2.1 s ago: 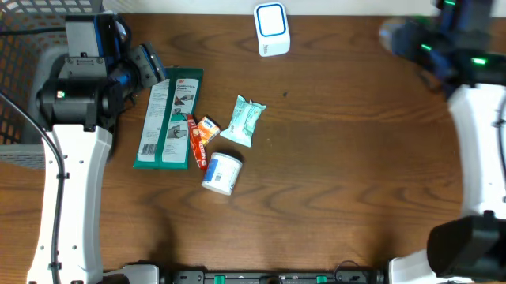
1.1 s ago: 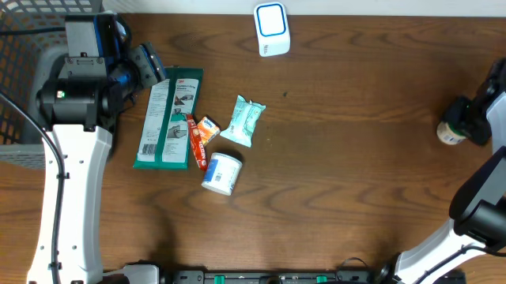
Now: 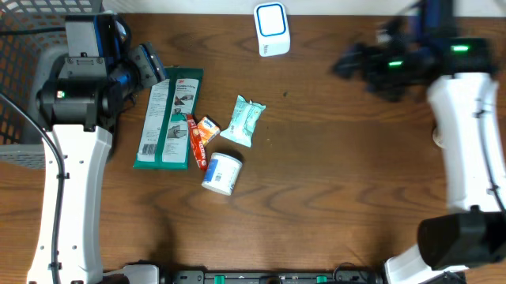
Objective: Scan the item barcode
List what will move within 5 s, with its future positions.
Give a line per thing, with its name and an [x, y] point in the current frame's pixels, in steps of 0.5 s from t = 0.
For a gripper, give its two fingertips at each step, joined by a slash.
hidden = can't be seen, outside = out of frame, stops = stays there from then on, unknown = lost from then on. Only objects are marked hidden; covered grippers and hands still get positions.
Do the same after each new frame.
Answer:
white tub with blue label: [222, 174] [222, 174] [215, 174] [219, 177] [233, 173] [279, 135] [306, 123] [315, 126] hidden hidden [309, 136]
robot's right gripper: [329, 70]/[360, 87] [219, 138]/[256, 146] [199, 153]/[235, 162] [206, 162]/[239, 171] [219, 167]/[245, 173] [267, 119]/[298, 120] [287, 111]/[315, 117] [296, 115]/[332, 121] [292, 112]/[333, 108] [327, 107]/[370, 111] [296, 123]/[334, 123]

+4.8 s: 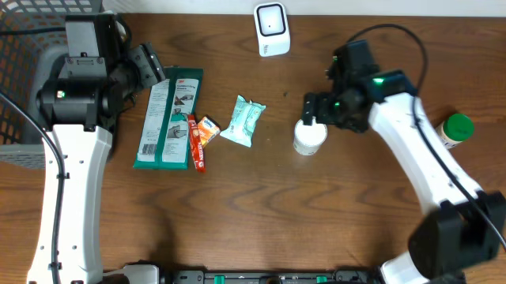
robot's right gripper: [302, 116]/[340, 120] [291, 130]/[328, 130] [284, 138]/[318, 127] [283, 123]/[319, 111] [293, 114]/[323, 139] [292, 115]/[313, 146] [293, 119]/[311, 147] [295, 116]/[314, 146] [289, 117]/[309, 148] [291, 123]/[308, 148] [296, 124]/[317, 147]

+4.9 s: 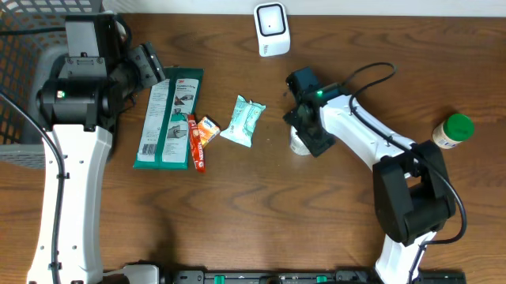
white tub with blue label: [305, 136] [305, 137] [300, 141] [297, 143] [297, 144] [297, 144] [298, 145] [300, 146] hidden hidden hidden
robot's right gripper: [295, 124]/[314, 148] [295, 123]/[320, 135] [287, 125]/[313, 129] [278, 136]/[314, 135] [283, 123]/[321, 124] [281, 142]/[316, 136] [282, 148]/[310, 143] [279, 124]/[306, 118] [270, 18]/[304, 15] outside outside

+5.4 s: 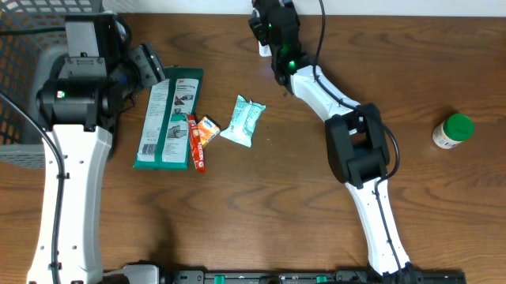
white tub with blue label: hidden hidden [361, 39] [416, 88] [417, 93] stops
mint green wipes packet: [243, 121] [243, 121] [243, 121] [243, 121] [243, 121] [243, 121] [243, 121] [244, 122] [249, 123] [248, 123] [259, 126]
robot's left gripper: [122, 72]/[156, 61] [122, 72]/[156, 61] [122, 72]/[156, 61] [122, 72]/[156, 61] [122, 72]/[156, 61] [122, 72]/[156, 61] [121, 72]/[164, 56] [136, 87]/[174, 74] [169, 84]/[197, 78] [224, 109]/[231, 109] [236, 123]/[243, 123]
robot's right gripper: [259, 10]/outside [271, 6]/outside [360, 48]/[389, 38] [401, 94]/[427, 95] [402, 82]/[439, 85] [344, 32]/[376, 33] [243, 92]/[243, 92] [239, 131]/[239, 131] [254, 110]/[272, 112] [272, 94]/[280, 95] [270, 106]/[285, 106]

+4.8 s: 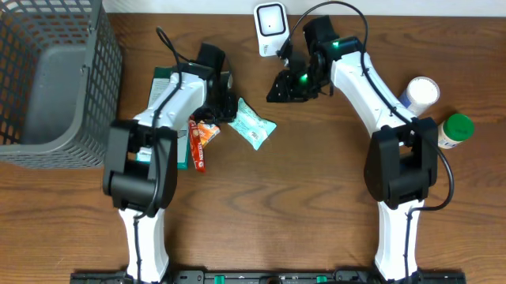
mint green wipes packet: [248, 123] [274, 129] [274, 129] [271, 130] [271, 126] [272, 112] [272, 99] [306, 58] [327, 33] hidden [247, 11]
robot's left gripper: [226, 121]/[233, 121] [252, 121]/[260, 122] [251, 120]/[258, 121] [250, 123]/[256, 124] [239, 115]/[248, 116] [184, 68]/[203, 66] [133, 58]/[156, 51] [72, 64]/[107, 47] [31, 76]/[66, 53] stops
robot's right gripper: [269, 100]/[276, 100] [286, 106]/[302, 107] [286, 119]/[298, 121] [258, 128]/[267, 128] [268, 126]/[270, 126] [273, 102]/[274, 102] [271, 98]/[271, 98] [289, 70]/[290, 71] [327, 18]/[328, 17] outside [251, 5]/[251, 4]

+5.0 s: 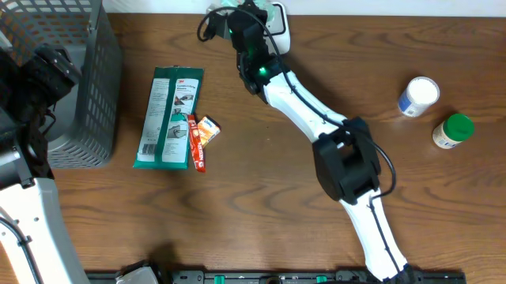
mint green wipes packet: [247, 11] [258, 11] [270, 6] [320, 38] [362, 84] [375, 117] [376, 128] [377, 139] [391, 140] [402, 144] [402, 144]
robot's right gripper: [251, 5]/[251, 4] [260, 8]/[260, 7] outside [294, 4]/[295, 3] [360, 91]/[362, 90] [360, 129]/[376, 126] [361, 112]/[386, 108] [341, 142]/[341, 142] [378, 126]/[378, 126] [389, 126]/[389, 126] [287, 115]/[303, 113]

